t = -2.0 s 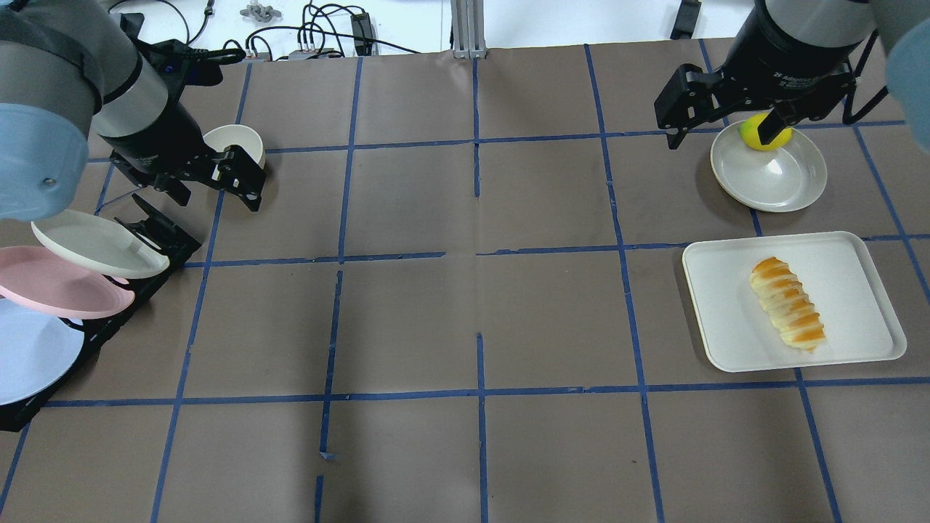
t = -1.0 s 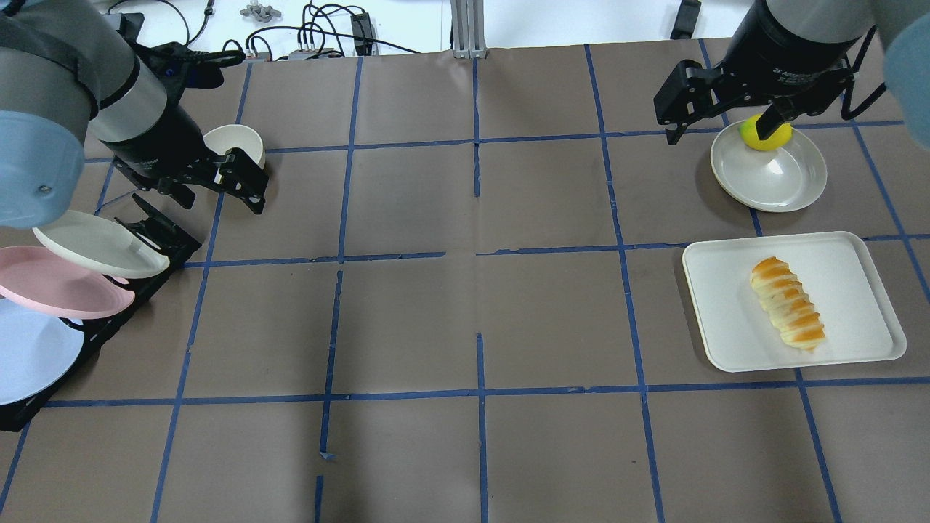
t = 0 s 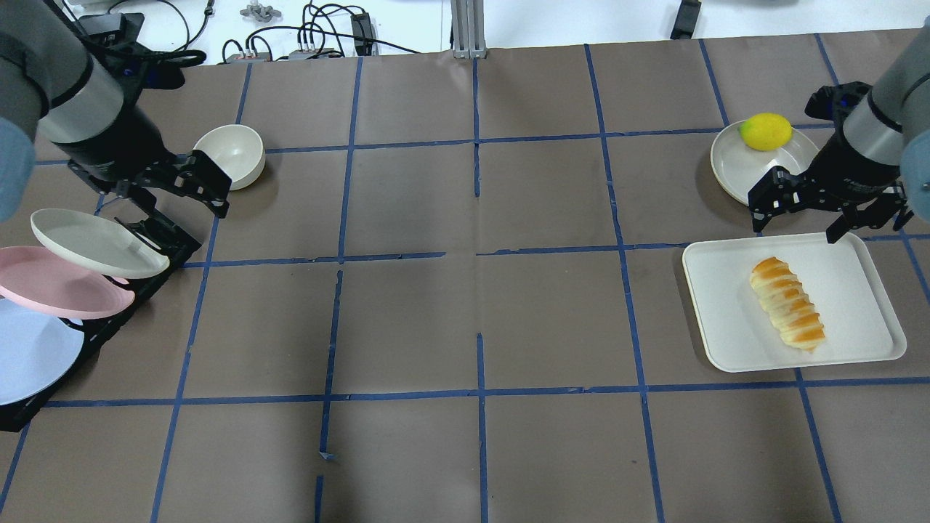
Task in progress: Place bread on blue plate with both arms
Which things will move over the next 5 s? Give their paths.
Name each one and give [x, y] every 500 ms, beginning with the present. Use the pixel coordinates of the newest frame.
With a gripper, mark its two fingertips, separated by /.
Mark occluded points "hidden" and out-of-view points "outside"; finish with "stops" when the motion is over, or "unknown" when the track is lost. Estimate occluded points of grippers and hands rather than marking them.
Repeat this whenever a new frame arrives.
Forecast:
striped bread roll: [786, 302] [786, 302] [786, 302] [786, 302] [786, 302] [786, 302] [788, 303] [793, 288] [797, 259] [797, 225] [794, 209]
robot's left gripper: [159, 208]/[226, 212] outside/[45, 246] outside outside outside outside outside outside outside outside outside
robot's right gripper: [758, 223]/[828, 234] [747, 244]/[807, 255] [756, 262]/[814, 273] [751, 293]/[807, 297] [760, 296]/[815, 292] [758, 296]/[810, 291] [767, 299]/[794, 296] [782, 283]/[790, 282] [798, 219]/[805, 219] [796, 184]/[803, 183] [780, 197]/[788, 197]

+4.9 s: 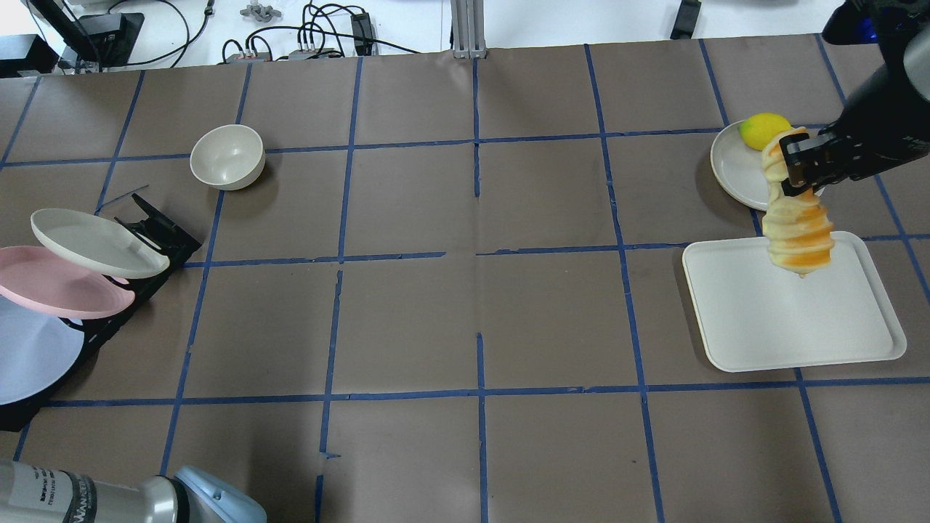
striped bread roll: [796, 205] [782, 240] [786, 257] [764, 245] [765, 239] [768, 231] [769, 231] [750, 232] [715, 226] [647, 222] [597, 238]
blue plate: [13, 350] [1, 344] [4, 327] [30, 293] [179, 275] [325, 259] [400, 243] [437, 230] [462, 229] [476, 237] [477, 237]
robot's left gripper: outside outside outside outside [103, 240]/[107, 239] [267, 249]/[271, 248] [346, 239]/[350, 237] [393, 230]/[396, 228] [419, 233]/[428, 225] [406, 242]/[442, 217] [353, 238]/[392, 227]
robot's right gripper: [783, 195]/[791, 195] [771, 228]/[779, 228] [773, 229]/[782, 228] [750, 225]/[759, 224] [739, 226]/[748, 225] [752, 212]/[761, 210] [753, 211]/[761, 209] [738, 214]/[746, 212] [689, 207]/[696, 206] [638, 206]/[645, 206] [584, 219]/[590, 219]

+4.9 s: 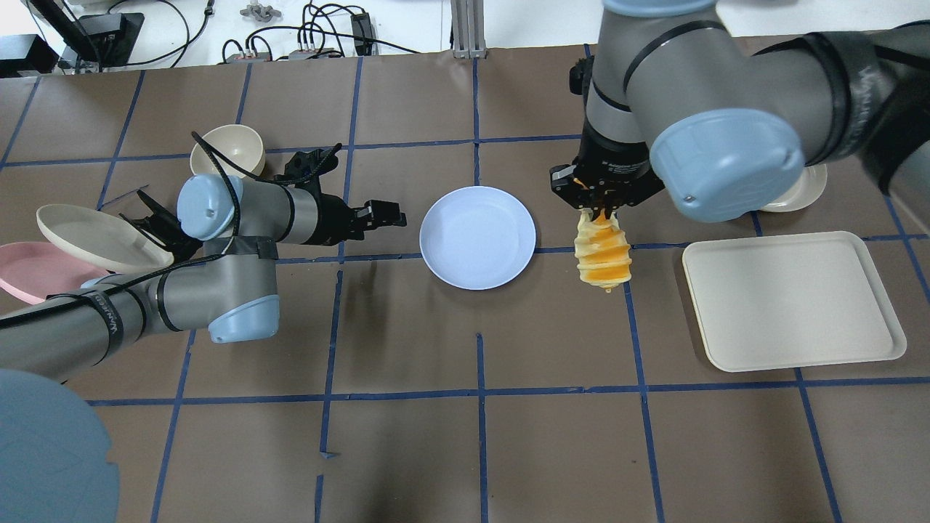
striped bread roll: [602, 238] [560, 241] [521, 247] [492, 251] [479, 251] [466, 251] stops
robot's left gripper: [360, 237]/[398, 225] [290, 227]/[331, 226] [213, 203]/[261, 203] [186, 185]/[242, 181] [185, 192]/[253, 179] [199, 201]/[267, 182] [195, 212]/[267, 188] [198, 246]/[269, 222] [173, 255]/[246, 236] [177, 226]/[248, 208] [183, 228]/[254, 211]
robot's right gripper: [591, 219]/[598, 219] [543, 211]/[549, 210] [509, 220]/[514, 219] [482, 231]/[487, 230] [472, 230]/[477, 229] [458, 234]/[488, 227] [450, 227]/[503, 214] [519, 157]/[578, 147] [612, 114]/[685, 110] [648, 134]/[732, 132] [656, 136]/[744, 134]

